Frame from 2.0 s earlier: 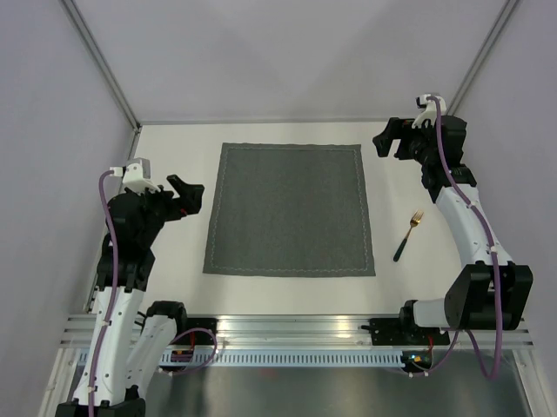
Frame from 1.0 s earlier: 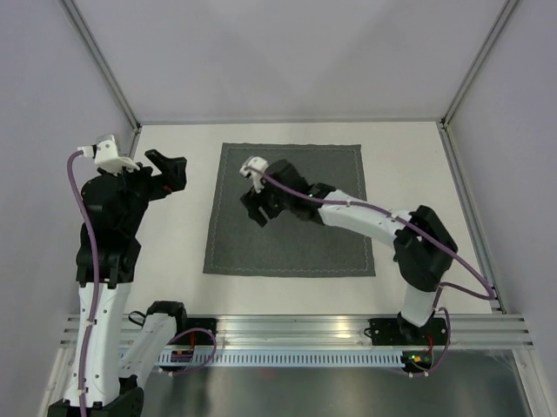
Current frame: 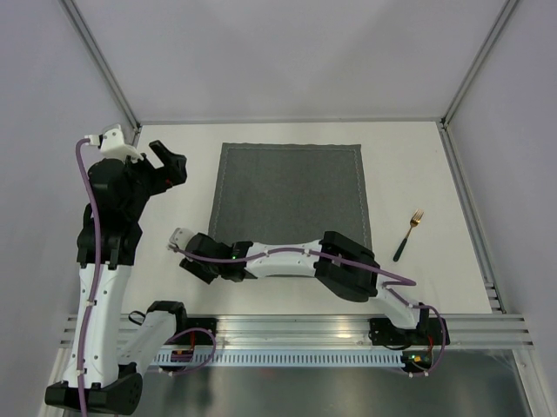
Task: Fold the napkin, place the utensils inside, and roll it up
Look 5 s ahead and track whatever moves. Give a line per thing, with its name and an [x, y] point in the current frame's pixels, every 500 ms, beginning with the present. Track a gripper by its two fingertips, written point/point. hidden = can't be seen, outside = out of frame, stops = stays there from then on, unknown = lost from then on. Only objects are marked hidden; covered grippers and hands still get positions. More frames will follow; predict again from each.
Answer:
gray cloth napkin: [290, 210] [290, 210] [288, 212] [285, 216] [273, 227] [272, 226] [280, 221] [287, 215] [290, 209] [292, 205] [294, 204]
robot's left gripper: [152, 166]/[182, 156] [152, 167]/[182, 157] [151, 167]/[181, 158] [149, 167]/[180, 158] [146, 167]/[178, 158] [147, 166]/[179, 157] [150, 163]/[181, 155] [155, 163]/[185, 154] [158, 160]/[188, 152] stops
robot's right gripper: [200, 271]/[207, 259] [203, 273]/[209, 263] [205, 269]/[207, 266] [205, 273]/[205, 273] [185, 282]/[185, 282] [199, 245]/[199, 245] [231, 198]/[231, 198] [270, 164]/[270, 164] [293, 151]/[293, 151] [313, 144]/[313, 144] [321, 146]/[321, 146]

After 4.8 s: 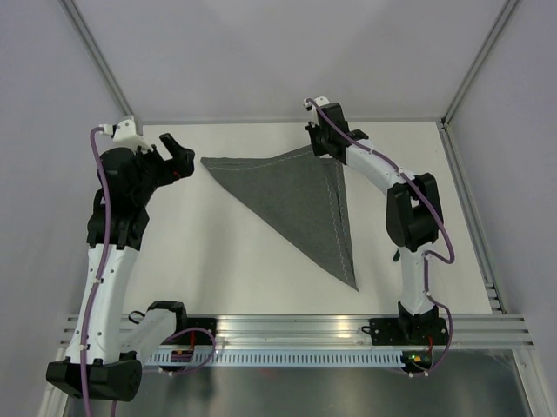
robot's left gripper: [162, 159]/[191, 151] [163, 160]/[192, 151] [164, 160]/[193, 151] [164, 160]/[193, 152] [165, 160]/[194, 152] [170, 165]/[198, 156] [193, 179]/[216, 172] [203, 189]/[224, 184] [210, 190]/[230, 187] stops
robot's right gripper: [318, 145]/[318, 145] [325, 145]/[325, 145] [330, 144]/[330, 144] [334, 146]/[334, 146] [334, 147]/[334, 147] [331, 150]/[339, 148] [344, 153]/[356, 150] [409, 200]/[425, 197] [398, 234]/[414, 234] [398, 244]/[411, 244] [404, 244]/[406, 244]

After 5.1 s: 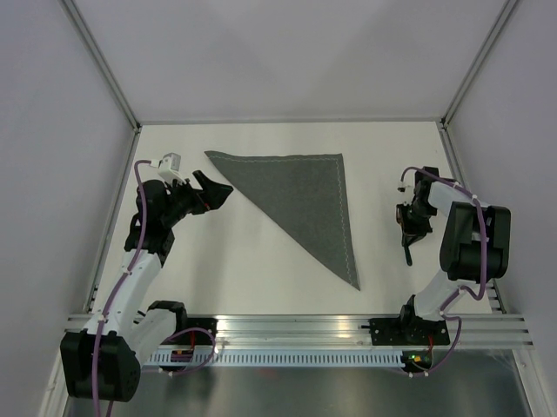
gold fork with dark handle: [405, 237] [405, 220] [359, 200] [303, 192] [275, 202] [272, 208] stops
robot's left gripper: [211, 191]/[231, 187] [212, 192]/[231, 188] [208, 181]/[228, 175] [186, 160]/[209, 151] [179, 164]/[203, 153] [178, 163]/[203, 152] [179, 163]/[203, 152] [179, 163]/[204, 152] [180, 164]/[205, 153] [181, 166]/[206, 155] [183, 169]/[207, 158]
robot's right gripper: [404, 244]/[406, 244] [406, 230]/[407, 229] [375, 192]/[377, 192] [302, 199]/[303, 198] [279, 212]/[281, 211] [277, 214]/[278, 213] stops

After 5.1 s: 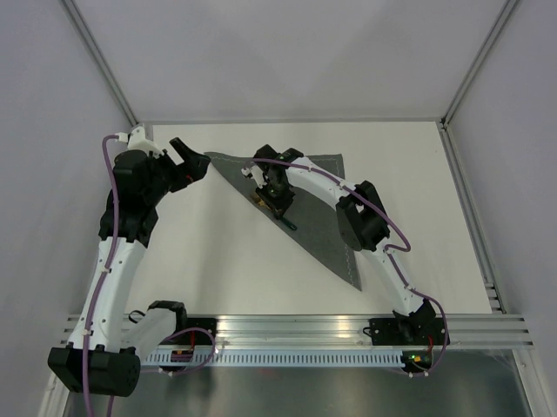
gray cloth napkin: [297, 205] [297, 205] [297, 205] [297, 205] [297, 205] [297, 205] [297, 205] [297, 205] [297, 205] [292, 197] [289, 192]
robot's left gripper: [183, 169]/[208, 158] [184, 164]/[209, 155] [249, 190]/[274, 203] [307, 248]/[322, 274] [332, 266]/[340, 296] [353, 274]/[359, 302] [357, 281]/[360, 298] [357, 277]/[361, 294] [358, 283]/[358, 283] [349, 252]/[349, 252] [322, 210]/[322, 210]
robot's right gripper: [277, 218]/[280, 215] [271, 212]/[280, 203] [360, 133]/[374, 131] [398, 145]/[411, 147] [401, 148]/[413, 149] [406, 149]/[415, 151] stops

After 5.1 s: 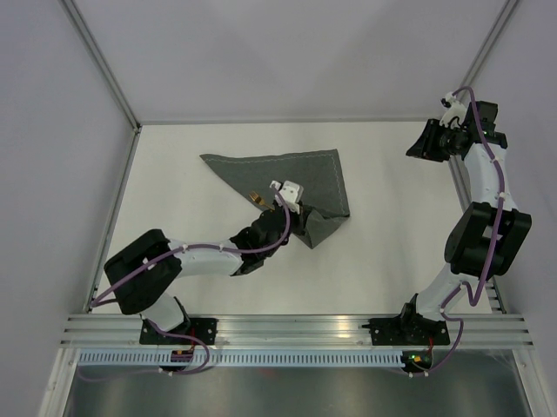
robot's left gripper: [311, 206]/[311, 206] [263, 185]/[263, 185] [255, 183]/[255, 183] [251, 182]/[257, 180] [238, 173]/[252, 168] [200, 164]/[214, 151] [201, 169]/[211, 158] [204, 168]/[211, 161] [212, 165]/[212, 165] [226, 152]/[226, 152] [259, 155]/[259, 155]
robot's right gripper: [408, 153]/[414, 154] [406, 155]/[413, 157] [405, 156]/[411, 157] [404, 158]/[411, 160] [404, 160]/[410, 161] [398, 163]/[404, 164] [396, 167]/[403, 167] [396, 168]/[402, 169] [396, 168]/[402, 169] [390, 174]/[396, 174] [385, 180]/[391, 179]

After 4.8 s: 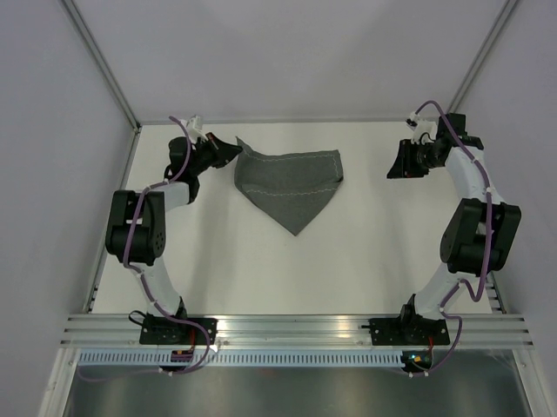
robot's left gripper: [242, 148]/[242, 148] [275, 167]/[275, 167] [284, 186]/[284, 186] [287, 205]/[290, 207] [278, 185]/[287, 188] [247, 191]/[252, 190] [244, 205]/[250, 203] [247, 203]/[253, 200] [248, 198]/[254, 196] stops
robot's right gripper: [388, 176]/[393, 176] [382, 180]/[388, 180] [359, 183]/[364, 182] [344, 190]/[349, 188] [316, 190]/[323, 186] [291, 205]/[299, 197] [285, 217]/[292, 208] [290, 233]/[295, 224] [284, 235]/[289, 227] [282, 231]/[286, 222] [285, 222]/[286, 221]

